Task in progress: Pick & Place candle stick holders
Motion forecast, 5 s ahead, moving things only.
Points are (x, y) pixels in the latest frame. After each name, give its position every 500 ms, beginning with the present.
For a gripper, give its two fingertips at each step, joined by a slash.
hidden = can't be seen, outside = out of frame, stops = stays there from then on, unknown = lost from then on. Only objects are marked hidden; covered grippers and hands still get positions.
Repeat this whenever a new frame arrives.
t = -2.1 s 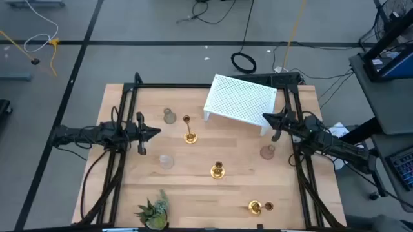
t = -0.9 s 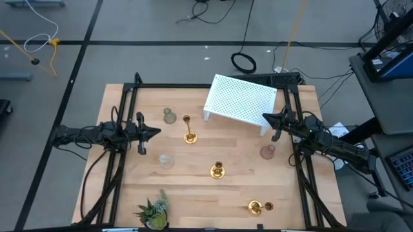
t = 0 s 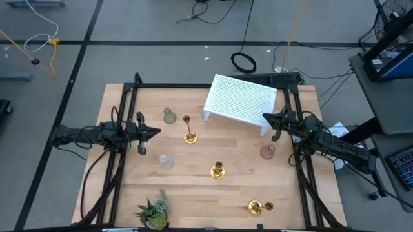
robot's left gripper: (161, 131)/(161, 131) (161, 131)/(161, 131) (161, 131)/(161, 131) (161, 131)/(161, 131) (161, 131)/(161, 131) (161, 131)/(161, 131) (161, 129)/(161, 130) (157, 117)/(157, 118) (154, 112)/(158, 118) (159, 112)/(164, 117) (162, 113)/(166, 118)

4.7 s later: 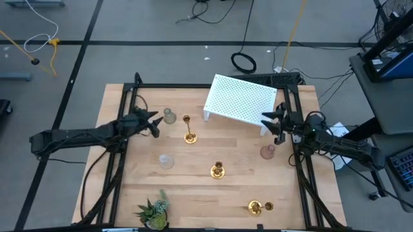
green glass holder: (170, 116) (170, 116) (170, 115) (169, 113) (169, 111) (170, 108) (181, 102) (191, 95) (199, 89) (208, 84) (222, 83)
robot's left gripper: (159, 112)/(163, 117) (163, 113)/(168, 118) (165, 111)/(170, 115) (168, 107)/(173, 111) (170, 103)/(174, 106) (171, 100)/(175, 103) (182, 97)/(185, 101) (195, 87)/(198, 91) (204, 74)/(207, 79) (211, 77)/(215, 82) (228, 74)/(232, 78)

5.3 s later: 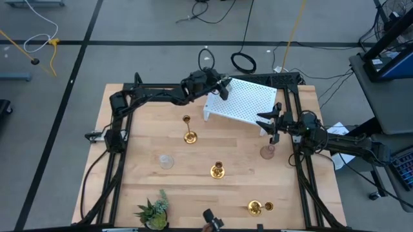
robot's left gripper: (228, 75)/(231, 78) (226, 75)/(230, 80) (225, 75)/(230, 82) (218, 75)/(223, 85) (213, 78)/(217, 90) (215, 85)/(218, 98) (213, 87)/(216, 100) stops
robot's right gripper: (257, 122)/(257, 116) (256, 122)/(257, 116) (256, 125)/(257, 119) (257, 143)/(254, 132) (261, 155)/(255, 144) (261, 159)/(256, 149) (267, 154)/(262, 144) (268, 152)/(262, 145) (265, 162)/(263, 156) (272, 163)/(273, 158) (270, 156)/(273, 151)

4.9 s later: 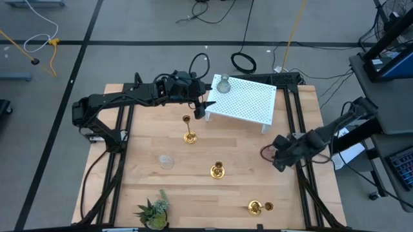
pink glass holder: (267, 152) (264, 148) (256, 148) (255, 146) (249, 147) (245, 151) (245, 152) (245, 152) (244, 151) (243, 150) (242, 148)
robot's left gripper: (212, 89)/(215, 102) (212, 89)/(215, 102) (212, 89)/(215, 102) (212, 89)/(215, 102) (211, 90)/(215, 102) (210, 92)/(213, 104) (210, 92)/(213, 104) (209, 92)/(213, 104) (209, 92)/(213, 104) (199, 98)/(202, 110) (191, 101)/(193, 114)
robot's right gripper: (273, 156)/(275, 152) (268, 154)/(270, 148) (260, 157)/(261, 151) (257, 146)/(259, 141) (250, 147)/(252, 141) (249, 145)/(251, 137) (247, 151)/(249, 140) (242, 153)/(244, 141) (241, 152)/(243, 144) (240, 149)/(241, 144) (235, 149)/(236, 144)

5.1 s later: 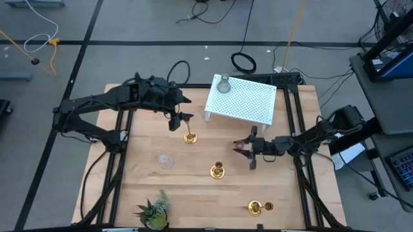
pink glass holder: (242, 148) (240, 117) (242, 93) (242, 90) (243, 90) (243, 93) (244, 98) (247, 98) (252, 95) (257, 92) (257, 92)
robot's left gripper: (191, 102)/(193, 115) (191, 103)/(192, 116) (189, 101)/(190, 115) (188, 101)/(189, 115) (184, 104)/(186, 117) (175, 115)/(177, 127) (166, 121)/(166, 134) stops
robot's right gripper: (232, 147)/(233, 142) (233, 112)/(235, 107) (239, 87)/(243, 84) (239, 85)/(243, 82) (240, 84)/(245, 80) (243, 90)/(248, 84) (241, 93)/(247, 86) (244, 93)/(250, 87) (252, 90)/(259, 85) (260, 91)/(267, 86) (257, 98)/(263, 92)

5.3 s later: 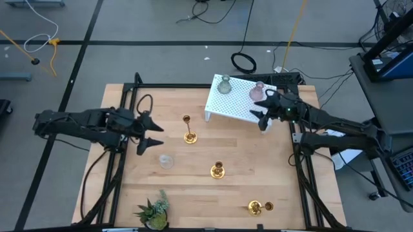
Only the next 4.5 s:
robot's left gripper: (164, 131)/(164, 143) (164, 147)/(164, 158) (161, 154)/(161, 165) (156, 146)/(158, 157) (162, 152)/(162, 163) (168, 151)/(168, 162) (171, 151)/(170, 162) (169, 151)/(169, 162) (169, 150)/(170, 161) (171, 153)/(172, 158)
robot's right gripper: (251, 109)/(255, 102) (247, 116)/(250, 109) (246, 117)/(249, 110) (246, 117)/(249, 110) (246, 117)/(249, 110) (246, 117)/(249, 110) (247, 117)/(249, 110) (243, 117)/(246, 109) stops

